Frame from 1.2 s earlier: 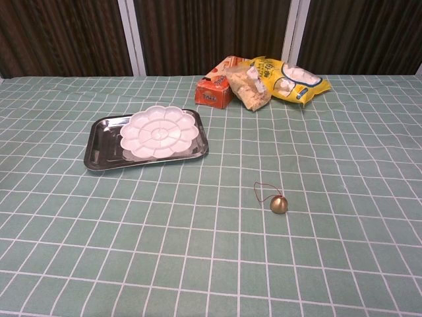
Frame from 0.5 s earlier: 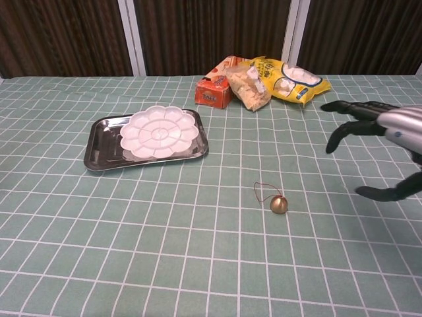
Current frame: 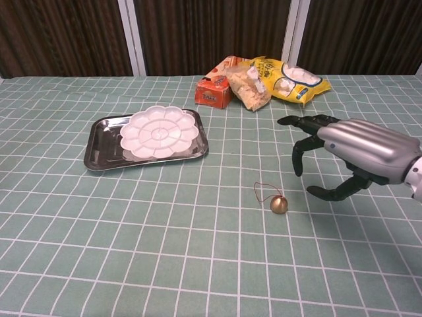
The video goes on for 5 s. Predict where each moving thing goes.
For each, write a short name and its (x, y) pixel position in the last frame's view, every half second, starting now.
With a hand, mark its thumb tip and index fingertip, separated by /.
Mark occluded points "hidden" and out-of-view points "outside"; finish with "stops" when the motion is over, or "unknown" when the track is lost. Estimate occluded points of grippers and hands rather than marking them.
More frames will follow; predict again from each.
small brass bell with red string: (278, 204) (278, 204) (278, 204) (277, 204) (267, 193) (254, 169) (272, 162) (277, 184) (291, 202) (294, 206) (295, 207)
five-fingered robot hand: (307, 189)/(299, 175) (293, 195)/(288, 186) (281, 200)/(279, 193) (279, 198)/(279, 193) (272, 187)/(271, 182) (262, 162)/(261, 158) (278, 156)/(277, 151) (282, 177)/(282, 172) (295, 196)/(294, 191) (301, 193)/(293, 175) (309, 184)/(289, 147)

